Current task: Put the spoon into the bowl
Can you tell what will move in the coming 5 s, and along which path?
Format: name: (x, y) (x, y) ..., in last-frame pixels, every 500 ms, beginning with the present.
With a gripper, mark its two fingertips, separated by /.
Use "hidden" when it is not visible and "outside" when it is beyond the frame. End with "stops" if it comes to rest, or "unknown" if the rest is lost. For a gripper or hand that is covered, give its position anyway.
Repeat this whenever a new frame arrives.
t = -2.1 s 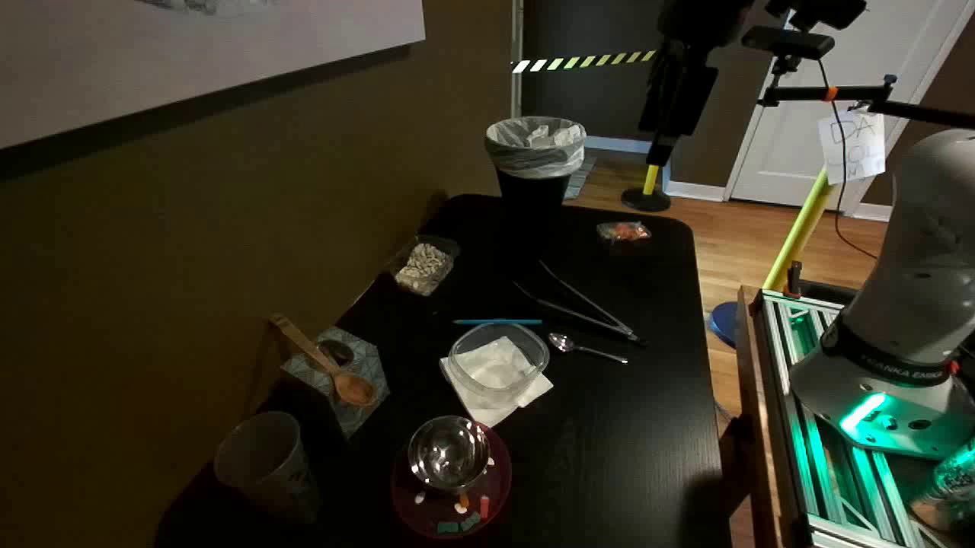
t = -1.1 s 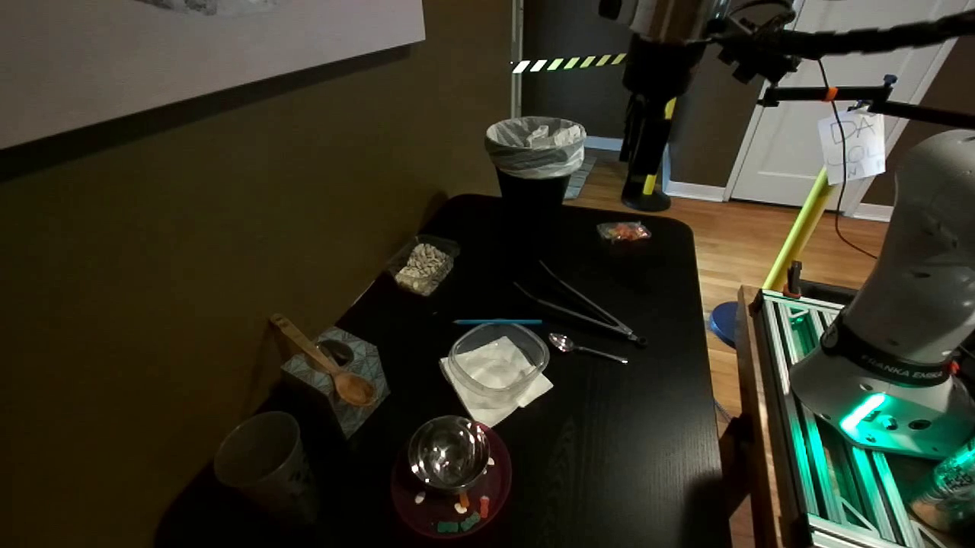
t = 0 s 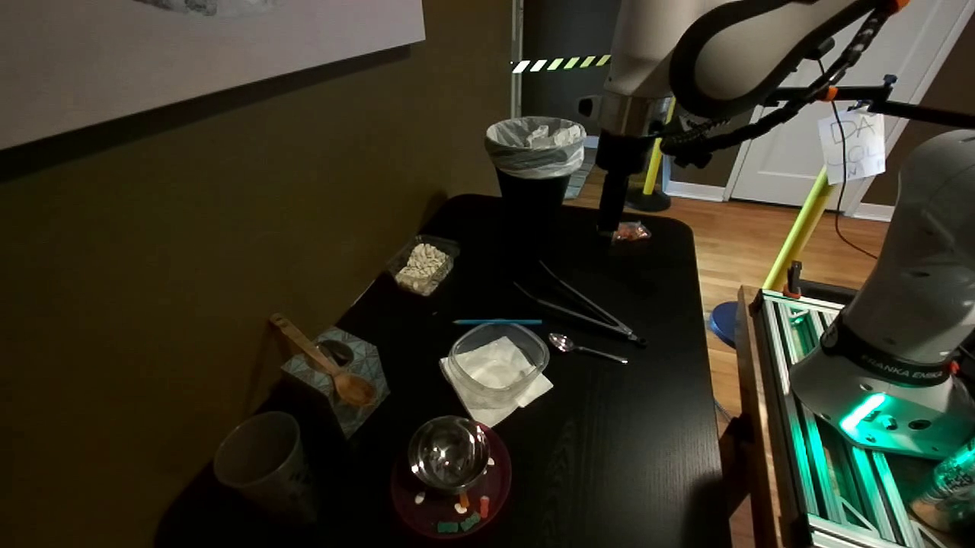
small metal spoon: (583, 349) (583, 349) (583, 349) (583, 349) (583, 349) (583, 349) (583, 349) (583, 348) (577, 336) (570, 312) (576, 306)
gripper: (605, 221)/(603, 247) (592, 255)/(587, 281) (593, 276)/(588, 303) (587, 292)/(583, 322) (591, 313)/(587, 341) (584, 329)/(582, 350) (581, 336)/(579, 353) (581, 346)/(581, 351) (571, 339)/(571, 342) (563, 309)/(562, 312) (565, 298)/(565, 302)

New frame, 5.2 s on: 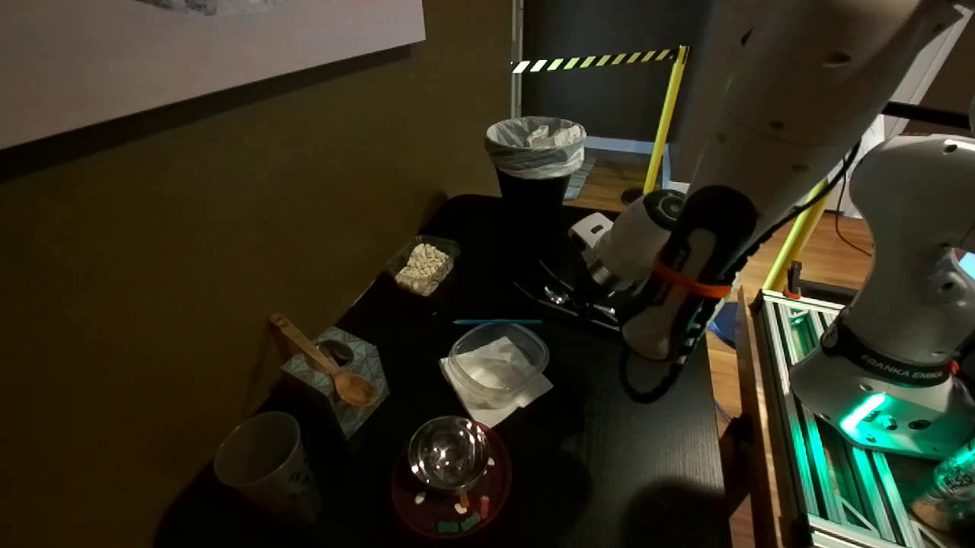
small metal spoon: (579, 303) (583, 310) (594, 300) (571, 289) (571, 287) (547, 305) (526, 323) (518, 336) (509, 348) (507, 360) (507, 367)
gripper: (572, 301)/(572, 305) (573, 311)/(574, 315) (592, 306)/(593, 310) (568, 294)/(570, 297) (564, 291)/(568, 294) (560, 306)/(563, 309) (507, 324)/(511, 326) (491, 339)/(494, 342) (502, 343)/(505, 346) (508, 348)/(518, 359) (493, 337)/(520, 365)

